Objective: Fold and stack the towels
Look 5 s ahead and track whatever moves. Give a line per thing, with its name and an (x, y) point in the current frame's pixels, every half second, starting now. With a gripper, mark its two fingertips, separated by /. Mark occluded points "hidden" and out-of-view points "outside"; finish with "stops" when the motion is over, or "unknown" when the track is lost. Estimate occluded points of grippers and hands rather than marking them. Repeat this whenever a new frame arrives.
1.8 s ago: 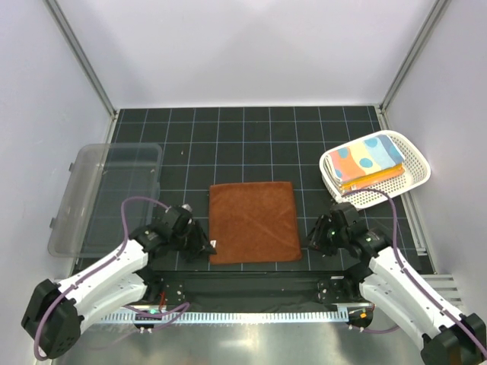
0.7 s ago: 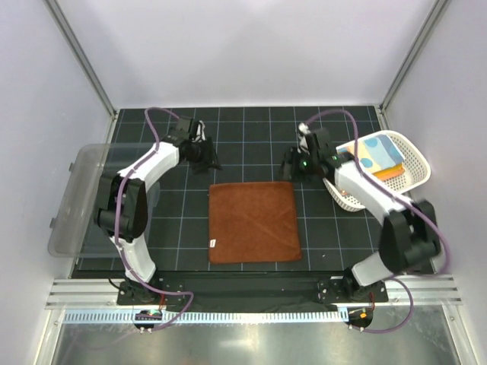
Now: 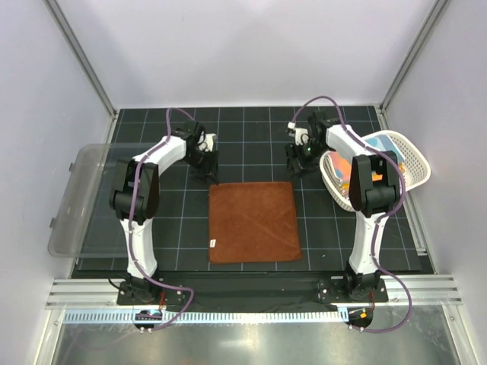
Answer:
brown towel: (253, 223) (253, 223) (253, 223) (253, 223) (249, 202) (248, 190) (248, 192) (248, 199) (248, 203) stops
robot's left gripper: (208, 184)/(218, 183) (208, 185)/(217, 186) (211, 186)/(216, 187) (214, 186)/(214, 186) (215, 165)/(215, 165) (209, 157)/(209, 157) (205, 167)/(205, 167) (207, 180)/(207, 180) (204, 194)/(204, 194) (205, 204)/(205, 204) (205, 206)/(205, 206)
robot's right gripper: (286, 179)/(296, 178) (284, 183)/(290, 182) (284, 185)/(292, 183) (285, 185)/(289, 184) (285, 167)/(285, 167) (286, 156)/(286, 156) (288, 163)/(288, 163) (291, 178)/(291, 178) (290, 194)/(290, 194) (290, 206)/(290, 206) (290, 209)/(290, 209)

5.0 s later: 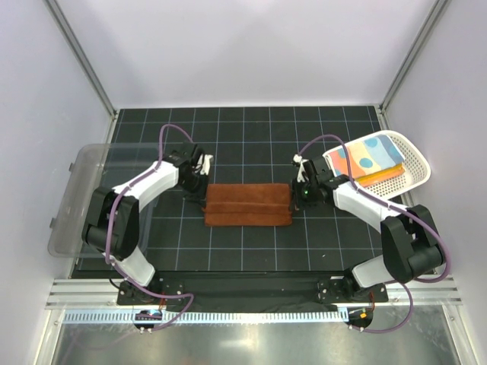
robot's left gripper: (205, 206)/(205, 206) (195, 210)/(205, 211) (211, 220)/(219, 219) (208, 225)/(217, 223) (199, 218)/(210, 214) (206, 220)/(206, 220) (207, 217)/(207, 217) (201, 224)/(209, 221) (205, 223)/(206, 222) (204, 220)/(205, 220) (207, 213)/(207, 213)
robot's right gripper: (290, 209)/(290, 209) (289, 217)/(299, 217) (283, 210)/(292, 212) (288, 222)/(296, 225) (286, 211)/(296, 215) (288, 217)/(293, 220) (290, 218)/(290, 218) (290, 218)/(290, 218) stops

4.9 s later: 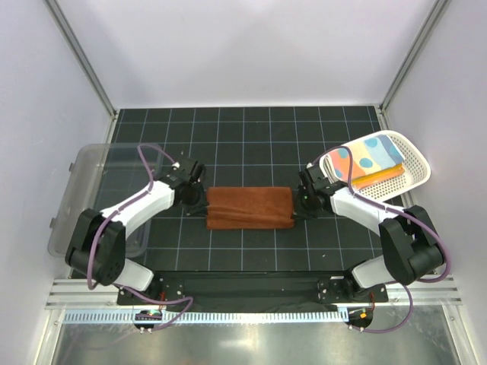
brown towel: (250, 208) (252, 211) (253, 214) (262, 208) (271, 202) (285, 194) (321, 173) (350, 157) (356, 158) (361, 158) (364, 160)
robot's left gripper: (206, 213)/(206, 213) (210, 234)/(213, 232) (215, 209)/(222, 206) (219, 227)/(226, 225) (214, 219)/(223, 216) (192, 186)/(204, 182) (189, 190)/(202, 187) (190, 189)/(203, 186) (192, 190)/(205, 187) (194, 187)/(208, 183) (195, 176)/(217, 170)
robot's right gripper: (293, 216)/(293, 216) (295, 220)/(298, 221) (287, 207)/(301, 210) (284, 213)/(291, 214) (294, 212)/(294, 212) (317, 177)/(317, 177) (350, 151)/(351, 150) (386, 140)/(386, 140) (393, 145)/(394, 145) (399, 148)/(400, 148) (375, 140)/(402, 145)

